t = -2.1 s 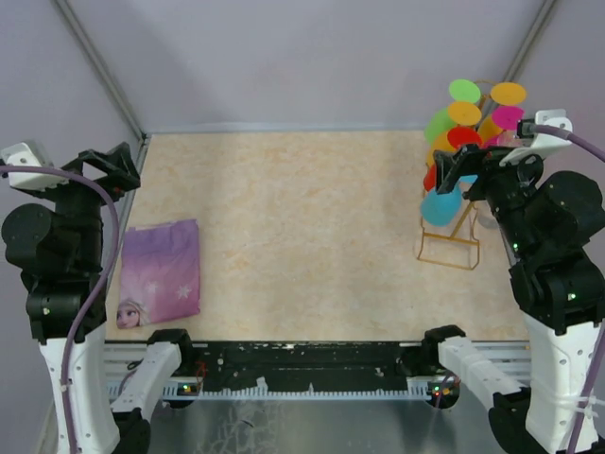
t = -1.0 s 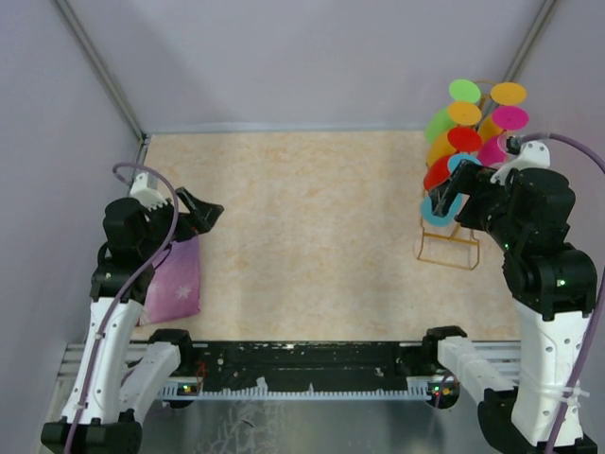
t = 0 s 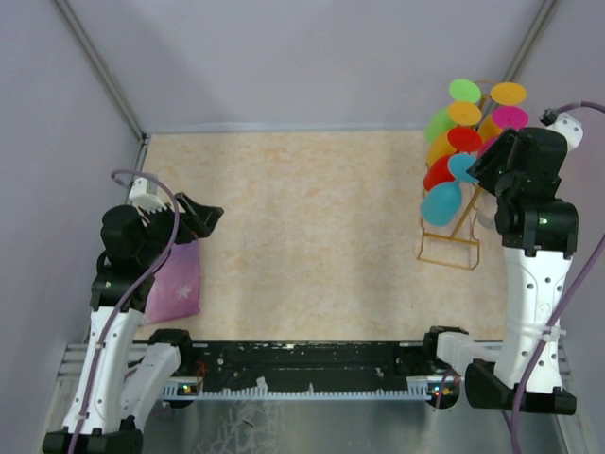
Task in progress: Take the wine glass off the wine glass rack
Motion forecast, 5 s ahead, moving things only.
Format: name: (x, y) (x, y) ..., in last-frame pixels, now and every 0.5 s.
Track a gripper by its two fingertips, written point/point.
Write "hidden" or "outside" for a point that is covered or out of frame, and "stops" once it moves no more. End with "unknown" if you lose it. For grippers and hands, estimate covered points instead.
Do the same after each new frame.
blue plastic wine glass: (446, 195) (446, 195) (446, 195) (449, 196) (453, 197) (457, 198) (457, 198) (454, 198) (451, 198) (447, 187) (444, 179)
red plastic wine glass: (446, 166) (446, 166) (446, 166) (447, 166) (447, 168) (444, 169) (441, 170) (439, 170) (437, 170) (435, 167) (422, 180)
robot's right gripper: (481, 160)/(500, 174) (476, 167)/(491, 179) (475, 169)/(487, 179) (475, 169)/(480, 174) (478, 171)/(479, 172) (475, 166)/(476, 167) (471, 160)/(472, 160) (467, 158)/(467, 158) (462, 158)/(463, 159) (456, 161)/(457, 161) (454, 158)/(455, 158)

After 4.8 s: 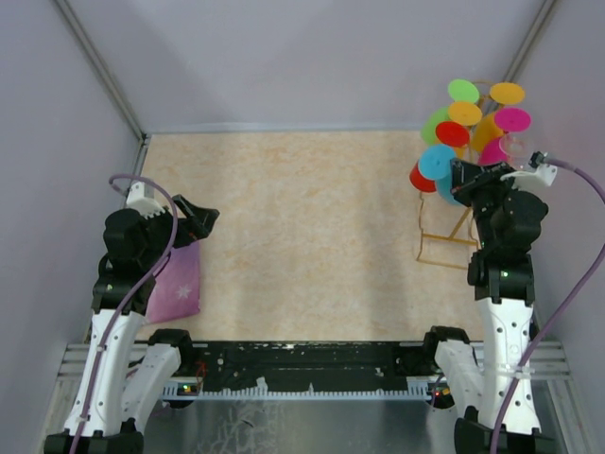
blue plastic wine glass: (445, 179) (435, 182) (417, 186) (392, 197) (368, 213) (356, 224) (348, 234) (357, 254) (360, 262) (360, 259) (343, 256)
red plastic wine glass: (434, 164) (372, 206) (282, 241) (275, 231) (276, 233) (285, 248) (295, 267) (311, 292) (315, 300) (318, 303) (325, 312)
robot's left gripper: (191, 220)/(216, 212) (192, 218)/(217, 211) (211, 227)/(232, 219) (228, 225)/(243, 220) (236, 228)/(249, 219) (243, 243)/(255, 231) (257, 252)/(268, 240) (272, 247)/(283, 248) (277, 262)/(287, 266) (285, 256)/(292, 271) (309, 257)/(309, 282)
robot's right gripper: (457, 159)/(457, 159) (450, 157)/(450, 158) (422, 166)/(422, 166) (395, 182)/(395, 181) (352, 208)/(352, 208) (329, 227)/(329, 227) (326, 243)/(326, 242) (332, 264)/(333, 263) (341, 273)/(341, 273) (343, 267)/(343, 267) (331, 260)/(331, 259)

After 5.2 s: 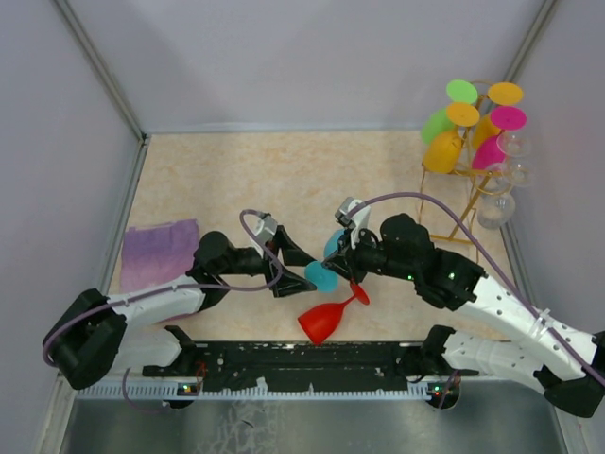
blue plastic wine glass: (336, 254) (331, 252) (307, 241) (290, 242) (294, 261) (297, 269) (305, 255) (305, 217) (283, 202) (262, 204) (259, 204)
red plastic wine glass: (329, 316) (347, 338) (351, 343) stops
robot's left gripper: (318, 263)/(315, 286) (314, 277)/(314, 277) (299, 271)/(299, 271) (279, 282)/(279, 282) (273, 308)/(273, 308) (273, 314)/(273, 314) (272, 270)/(276, 310) (224, 234)/(252, 254) (211, 254)/(233, 248) (198, 261)/(216, 250) (196, 264)/(215, 252)
robot's right gripper: (323, 262)/(323, 261) (322, 267)/(328, 258) (346, 277)/(369, 266) (339, 280)/(364, 268) (311, 220)/(333, 202) (303, 254)/(303, 247) (305, 247)/(305, 247) (304, 213)/(305, 213) (265, 197)/(265, 197) (246, 206)/(247, 205) (240, 210)/(247, 204)

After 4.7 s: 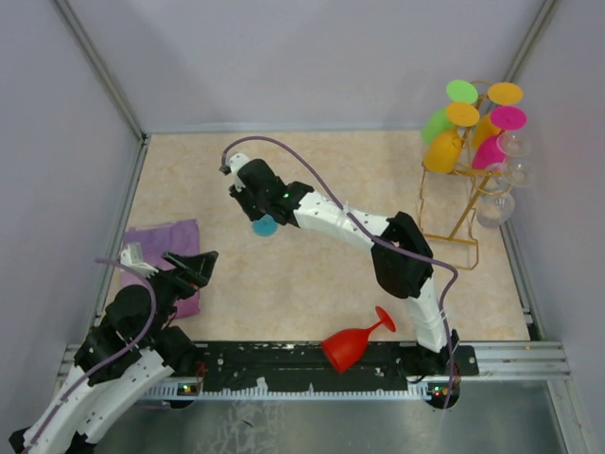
red plastic wine glass: (352, 343) (352, 343) (352, 343) (352, 343) (352, 343) (352, 343) (339, 331) (323, 316) (307, 290) (306, 274) (308, 267)
robot's left gripper: (196, 263)/(214, 252) (201, 261)/(220, 252) (234, 261)/(255, 254) (271, 282)/(288, 275) (283, 281)/(300, 277) (283, 279)/(299, 276) (281, 275)/(297, 274) (266, 259)/(279, 260) (255, 252)/(268, 260) (264, 255)/(280, 264) (255, 252)/(270, 257)
robot's right gripper: (244, 210)/(248, 207) (238, 208)/(252, 195) (294, 220)/(322, 201) (346, 286)/(376, 274) (366, 308)/(387, 304) (376, 313)/(387, 312) (375, 313)/(375, 313) (361, 300)/(362, 300) (347, 278)/(348, 278) (348, 269)/(349, 269) (350, 263)/(351, 263)

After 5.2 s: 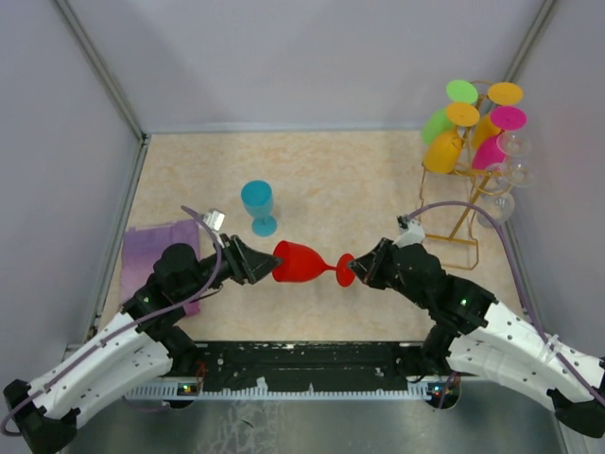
red plastic wine glass: (308, 264) (302, 263) (286, 256) (249, 254) (243, 252) (231, 232) (232, 225) stops
robot's left gripper: (271, 256)/(281, 258) (281, 255)/(281, 255) (258, 248)/(258, 248) (223, 252)/(223, 252) (222, 250)/(222, 250) (209, 226)/(209, 226) (211, 219)/(211, 219) (208, 219)/(209, 219) (206, 219)/(211, 218) (188, 215)/(215, 210) (180, 203)/(213, 198)
robot's right gripper: (350, 262)/(350, 262) (348, 258)/(349, 258) (341, 259)/(356, 259) (333, 263)/(357, 260) (323, 262)/(353, 254) (316, 260)/(338, 240) (316, 266)/(335, 243) (315, 267)/(334, 245) (312, 264)/(334, 243) (310, 229)/(341, 212) (358, 150)/(402, 143)

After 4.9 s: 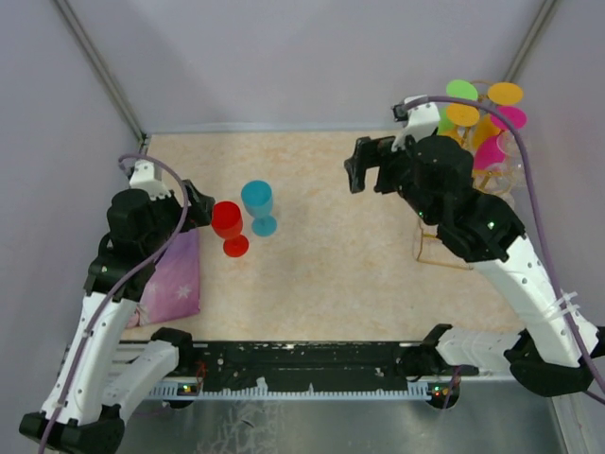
clear wine glass: (500, 200) (500, 200) (500, 200) (500, 200) (500, 200) (500, 200) (500, 200) (501, 201) (511, 207) (527, 206) (527, 206)
robot's left gripper: (178, 205)/(211, 199) (204, 200)/(230, 202) (216, 211)/(238, 217) (219, 215)/(240, 224) (221, 217)/(242, 227) (217, 211)/(239, 222) stops
robot's right gripper: (348, 161)/(391, 152) (444, 106)/(492, 116) (507, 154)/(557, 176) (521, 159)/(553, 187) (522, 174)/(545, 200) (523, 167)/(544, 193) (518, 168)/(531, 186) (521, 172)/(531, 184) (527, 174)/(531, 178) (531, 172)/(532, 173) (532, 172)/(533, 173)

